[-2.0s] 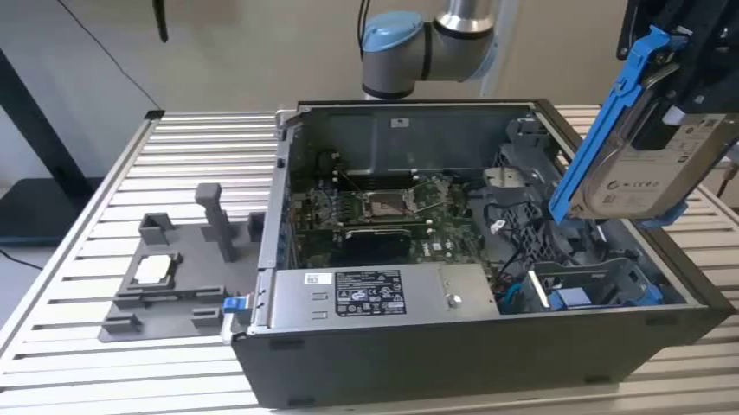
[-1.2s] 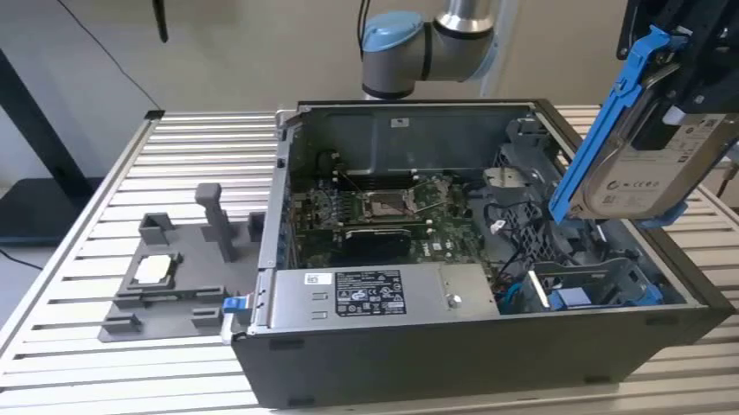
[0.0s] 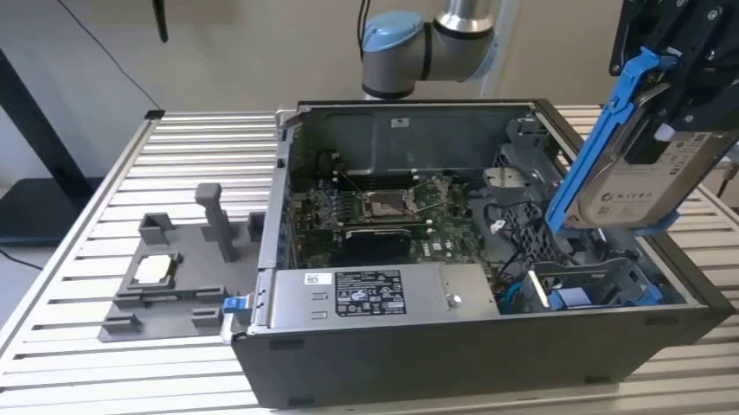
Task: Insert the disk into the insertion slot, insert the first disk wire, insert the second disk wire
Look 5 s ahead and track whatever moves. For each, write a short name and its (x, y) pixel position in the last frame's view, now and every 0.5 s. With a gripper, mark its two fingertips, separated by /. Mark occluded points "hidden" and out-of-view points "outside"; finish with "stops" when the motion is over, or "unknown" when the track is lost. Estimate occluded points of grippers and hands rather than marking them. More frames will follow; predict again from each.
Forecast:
hard disk in blue caddy: (649, 152) (645, 160) (641, 170) (635, 183) (630, 191) (626, 199) (621, 207) (618, 213) (615, 219) (612, 224) (609, 229)
gripper: (620, 143)/(637, 160) (616, 152)/(633, 169) (613, 161)/(630, 178) (612, 172)/(629, 189) (610, 182)/(626, 199) (605, 189)/(621, 207) (600, 197)/(616, 214) (598, 202)/(613, 220) (598, 207)/(613, 224) (596, 212)/(610, 229) (592, 217)/(606, 235)

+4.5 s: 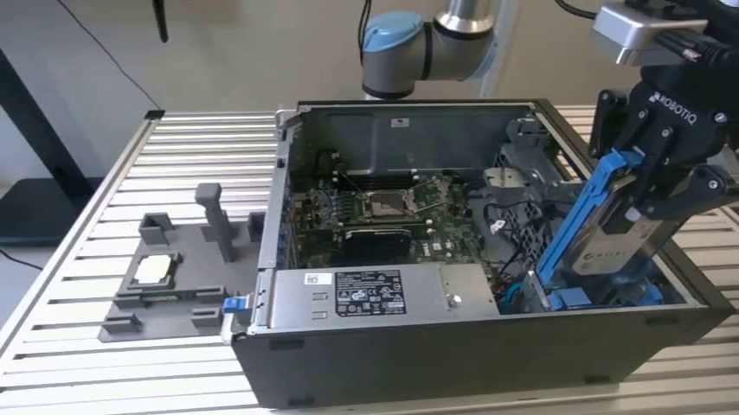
hard disk in blue caddy: (612, 224) (609, 229) (605, 235) (602, 240) (598, 243) (597, 244) (597, 244) (583, 272) (568, 304) stops
gripper: (596, 212)/(610, 229) (592, 217)/(606, 235) (588, 224)/(601, 241) (584, 228)/(597, 245) (580, 230)/(592, 247) (578, 231)/(591, 248) (578, 231)/(591, 248) (575, 224)/(597, 254) (573, 220)/(600, 257) (574, 219)/(600, 256) (579, 213)/(607, 250)

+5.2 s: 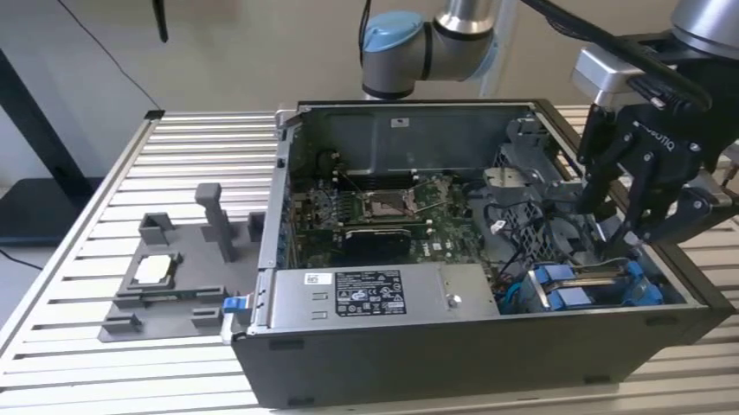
gripper: (584, 212)/(612, 249) (592, 208)/(621, 244) (592, 200)/(621, 235) (588, 195)/(615, 229) (588, 196)/(616, 229) (587, 200)/(615, 234) (586, 201)/(610, 230) (589, 207)/(604, 225) stops

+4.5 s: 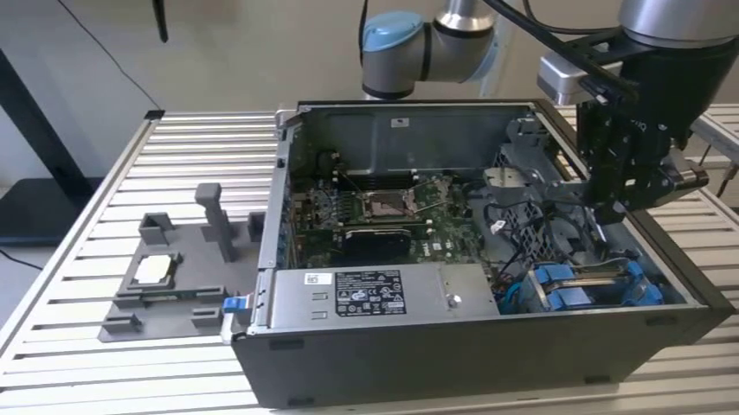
gripper: (591, 202)/(606, 220) (590, 202)/(606, 220) (590, 202)/(605, 220) (590, 202)/(605, 220) (590, 202)/(605, 220) (595, 208)/(600, 214) (594, 211)/(600, 217) (595, 215)/(600, 222) (593, 220)/(598, 227) (590, 222)/(595, 229) (587, 224)/(592, 231)

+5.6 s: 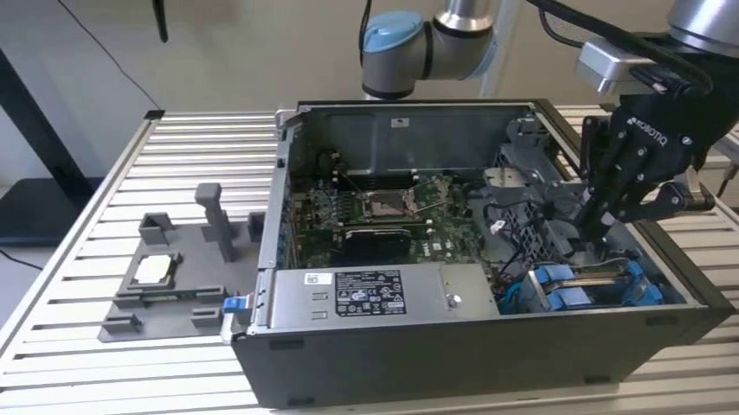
gripper: (583, 226)/(589, 233) (582, 228)/(587, 235) (583, 230)/(588, 236) (587, 232)/(592, 239) (590, 234)/(596, 241) (597, 235)/(602, 242) (599, 237)/(605, 244) (598, 238)/(603, 245) (596, 238)/(601, 245) (597, 241)/(603, 248) (599, 247)/(604, 254)

